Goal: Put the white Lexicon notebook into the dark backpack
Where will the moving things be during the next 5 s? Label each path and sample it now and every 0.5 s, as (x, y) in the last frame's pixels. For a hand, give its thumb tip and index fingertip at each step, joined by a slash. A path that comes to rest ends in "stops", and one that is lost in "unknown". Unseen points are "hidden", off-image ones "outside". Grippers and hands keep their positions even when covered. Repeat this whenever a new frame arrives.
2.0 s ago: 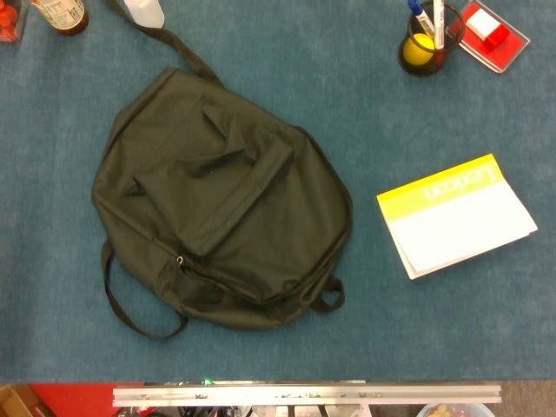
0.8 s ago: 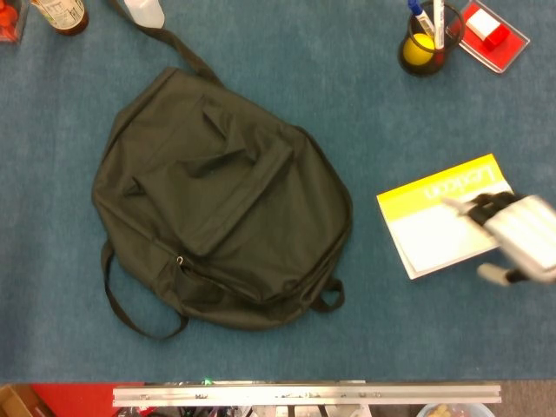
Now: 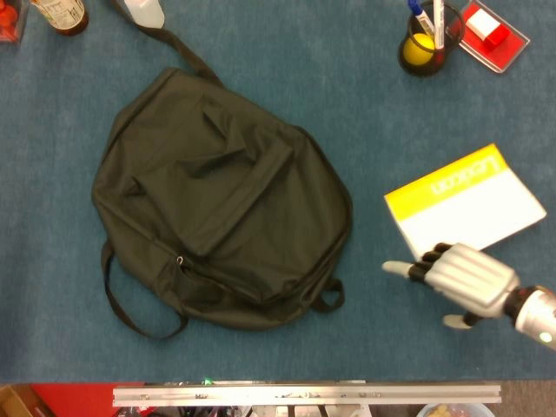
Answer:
white and yellow Lexicon notebook: (462, 206) (486, 182) (486, 182) (486, 182) (486, 182) (425, 176) (411, 178) (411, 178) (411, 178) (414, 174) (414, 173)
right robot hand: (446, 321)/(385, 266) (489, 287)/(442, 222) (548, 235)/(516, 159) (554, 195)/(549, 125) (554, 193)/(536, 124) (485, 176)/(454, 109) (491, 187)/(455, 119) (435, 260)/(380, 203) (404, 296)/(339, 254) (440, 283)/(381, 232) (421, 303)/(359, 255)

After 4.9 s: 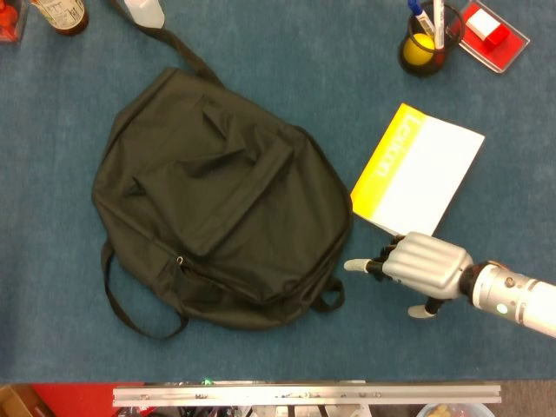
white and yellow Lexicon notebook: (414, 174) (418, 170) (418, 170) (418, 170) (418, 170) (423, 175) (455, 177) (455, 177) (455, 177) (435, 195) (428, 203)
right robot hand: (411, 311)/(347, 265) (458, 269)/(405, 213) (469, 220)/(428, 154) (413, 216)/(369, 157) (373, 212)/(327, 158) (382, 234)/(331, 183) (464, 254)/(407, 202) (509, 200)/(468, 135) (539, 175)/(513, 108) (476, 182)/(441, 120) (475, 194)/(431, 127)

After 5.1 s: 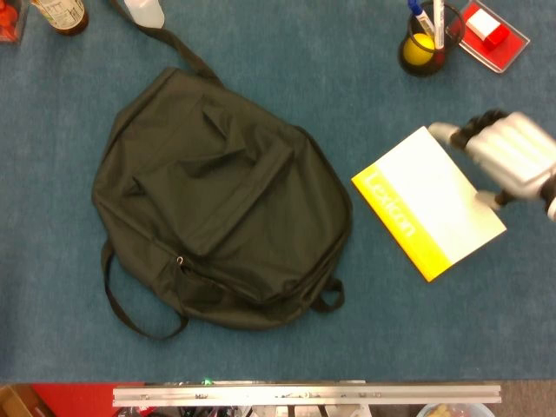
white and yellow Lexicon notebook: (427, 204) (427, 204) (427, 204) (433, 194) (440, 175) (440, 175) (440, 175) (440, 175) (440, 175) (440, 169) (438, 166)
right robot hand: (478, 196)/(432, 129) (442, 304)/(374, 258) (450, 309)/(383, 267) (471, 298)/(407, 256) (503, 257)/(447, 209) (498, 244)/(447, 189) (504, 267)/(446, 218) (509, 263)/(451, 216) (500, 275)/(439, 230) (513, 257)/(455, 212) (511, 236)/(459, 185)

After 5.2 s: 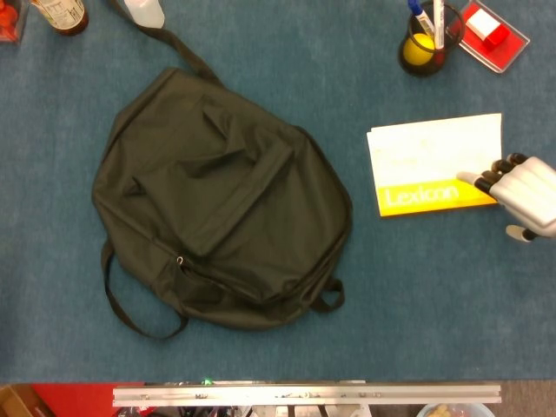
white and yellow Lexicon notebook: (437, 165) (435, 165) (432, 166) (430, 165) (426, 161) (415, 148) (413, 139) (413, 133) (427, 125) (438, 116) (443, 111)
left robot hand: outside outside outside outside outside outside outside outside (24, 273)/(42, 215) (91, 293)/(124, 245) (160, 303)/(203, 265)
right robot hand: (509, 229)/(459, 175) (500, 219)/(450, 167) (493, 212)/(446, 161) (489, 207)/(442, 158) (483, 199)/(438, 156) (469, 179)/(441, 151) (468, 159)/(449, 137) (473, 150)/(454, 127) (486, 132)/(474, 109) (497, 119)/(488, 94) (503, 114)/(496, 88)

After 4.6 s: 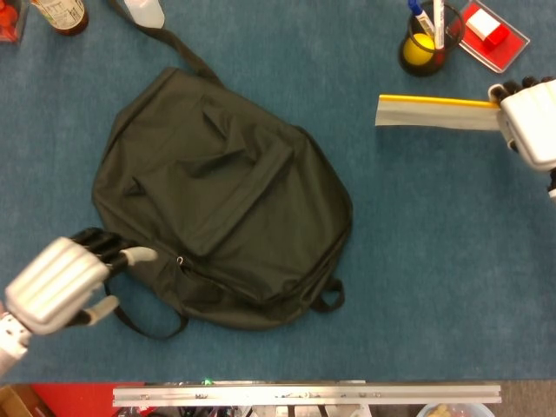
white and yellow Lexicon notebook: (440, 114) (445, 110) (445, 110) (446, 111) (447, 114) (449, 114) (448, 109) (434, 117) (421, 157) (400, 202) (368, 234)
left robot hand: (115, 301)/(154, 255) (176, 304)/(221, 268) (219, 304)/(271, 271) (228, 300)/(284, 261) (231, 298)/(284, 254) (247, 294)/(297, 246) (261, 263)/(285, 238) (261, 232)/(266, 211) (248, 205)/(247, 178) (238, 191)/(232, 162) (234, 190)/(227, 160)
right robot hand: (500, 116)/(492, 90) (504, 113)/(497, 87) (505, 113)/(499, 88) (506, 115)/(500, 90) (507, 117)/(502, 91) (510, 118)/(505, 91) (510, 115)/(505, 89) (495, 124)/(488, 100) (480, 162)/(476, 137) (463, 207)/(459, 180) (431, 236)/(427, 211)

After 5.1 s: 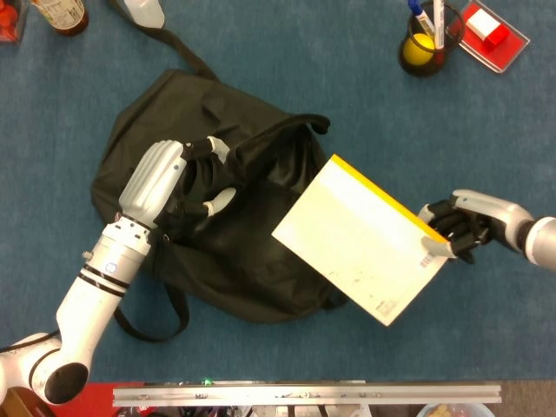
white and yellow Lexicon notebook: (361, 240) (317, 218) (309, 198) (283, 206) (267, 199) (250, 188) (238, 181) (232, 168) (240, 173) (248, 182) (251, 177)
left robot hand: (233, 190)/(226, 161) (235, 206)/(232, 178) (234, 213)/(231, 185) (236, 217)/(234, 189) (237, 221)/(236, 194) (237, 226)/(236, 198) (235, 225)/(234, 197) stops
right robot hand: (424, 241)/(420, 217) (377, 222)/(376, 203) (372, 211)/(374, 193) (342, 222)/(345, 205) (326, 216)/(330, 200) (308, 207)/(314, 191) (296, 202)/(302, 186) (301, 203)/(304, 175) (318, 213)/(308, 175) (334, 256)/(317, 195) (342, 253)/(317, 181)

